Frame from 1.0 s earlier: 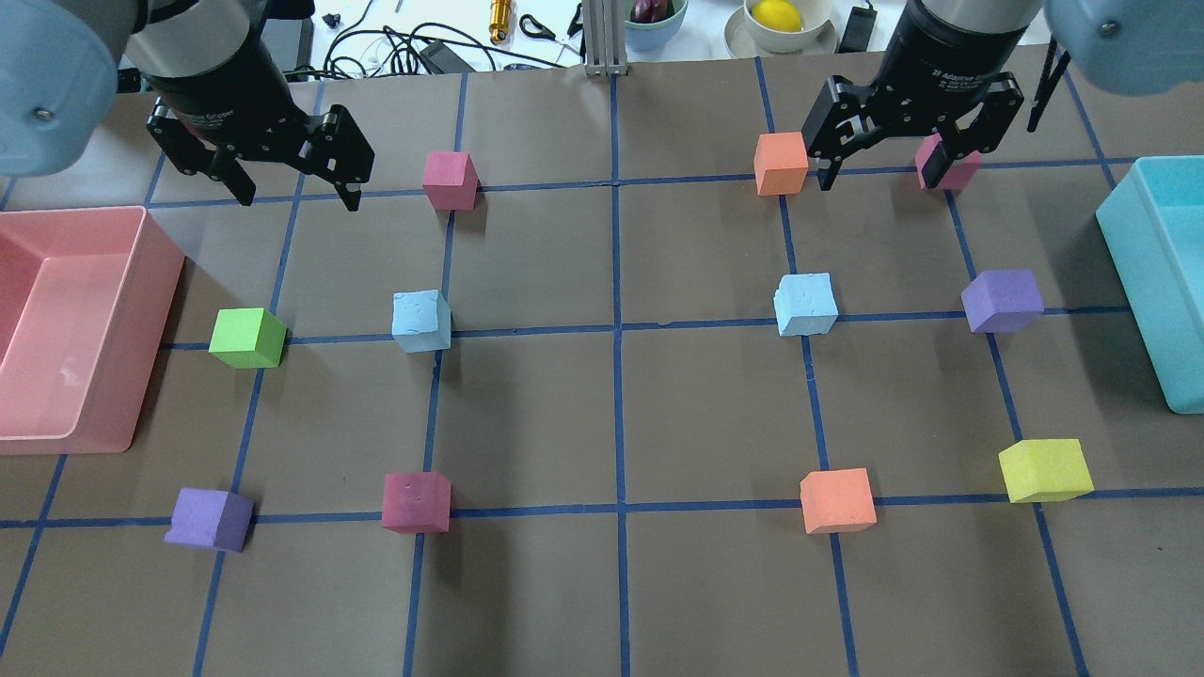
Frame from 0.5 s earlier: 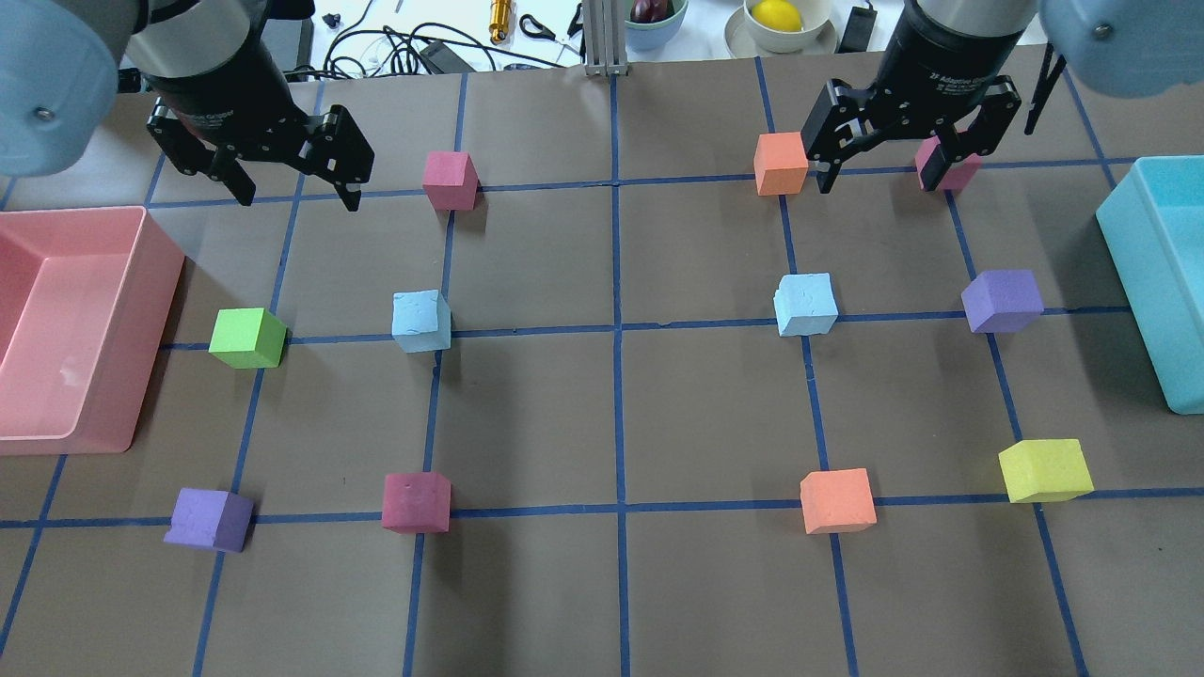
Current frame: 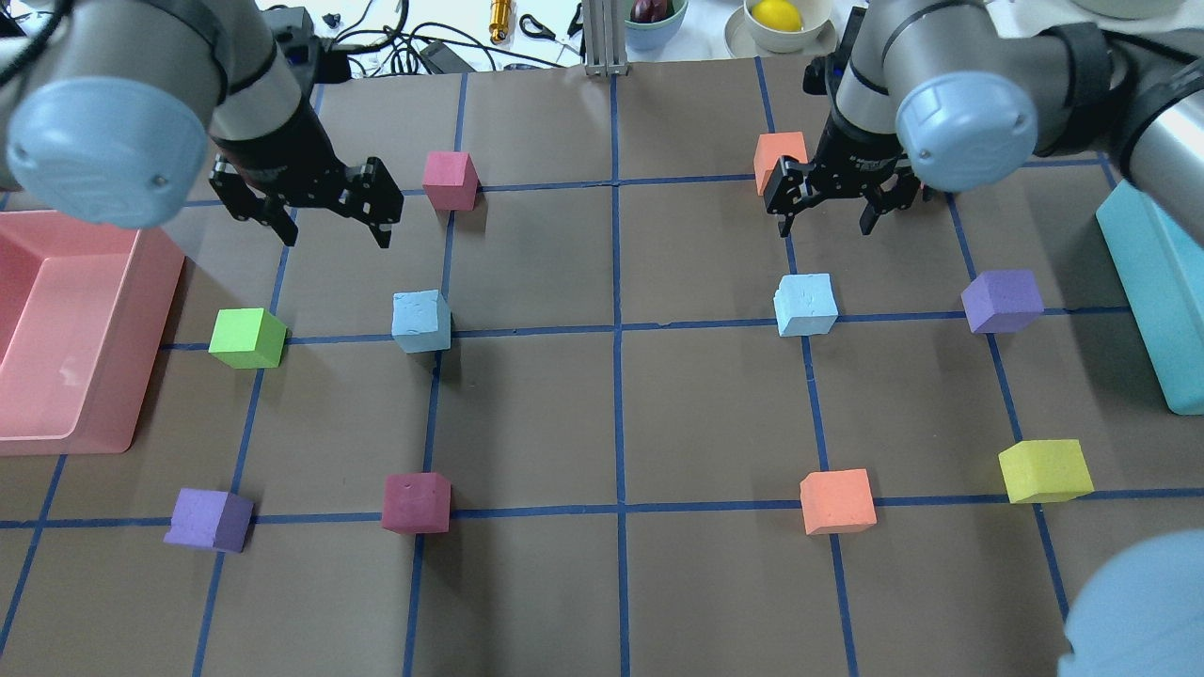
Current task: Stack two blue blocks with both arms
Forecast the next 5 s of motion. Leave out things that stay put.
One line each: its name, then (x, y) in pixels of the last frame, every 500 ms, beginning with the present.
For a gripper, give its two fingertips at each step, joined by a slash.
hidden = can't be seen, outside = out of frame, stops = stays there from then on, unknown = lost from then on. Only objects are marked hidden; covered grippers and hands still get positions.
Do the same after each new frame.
light blue block: (421, 320) (421, 320) (421, 320) (421, 320) (420, 306) (411, 268) (414, 233) (427, 208) (509, 189) (576, 188) (612, 206)
light blue block: (805, 303) (805, 303) (799, 299) (726, 253) (666, 250) (634, 244) (618, 242) stops
robot's left gripper: (299, 242)/(385, 243) (369, 314)/(438, 314) (388, 329)/(452, 329) (398, 336)/(449, 337) (403, 323)/(437, 323) (397, 278)/(432, 278) (396, 248)/(432, 249) (407, 219)/(444, 219) (485, 199)/(521, 193) (563, 194)/(599, 189) (603, 219)/(637, 213)
robot's right gripper: (785, 231)/(860, 230) (774, 284)/(838, 282) (776, 299)/(817, 298) (705, 253)/(741, 252) (650, 251)/(686, 251) (613, 240)/(649, 240) (602, 246)/(636, 246) (595, 203)/(661, 202) (678, 129)/(758, 132) (712, 112)/(797, 114) (775, 183)/(867, 178)

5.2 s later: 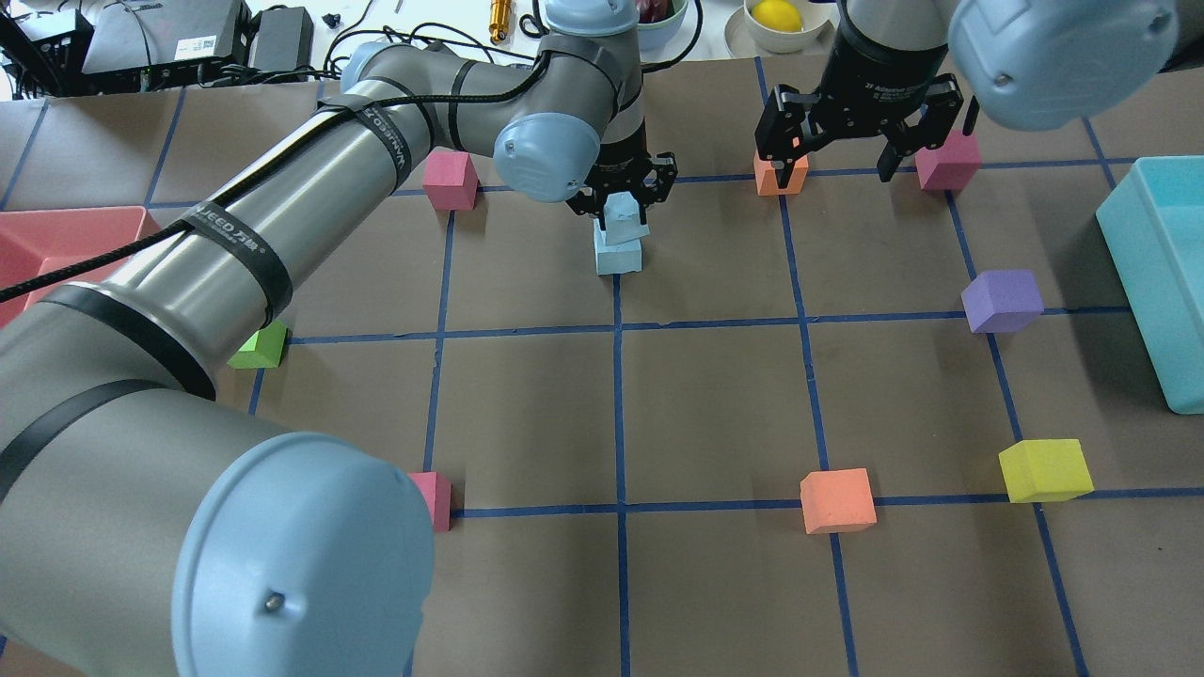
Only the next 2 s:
robot's left gripper: (606, 226)/(640, 221) (603, 234)/(637, 230) (584, 220)/(647, 212) (487, 167)/(566, 163) (305, 136)/(403, 134)
robot's right gripper: (783, 180)/(877, 175) (792, 152)/(888, 147) (793, 135)/(889, 130) (789, 141)/(885, 136) (787, 144)/(882, 138)

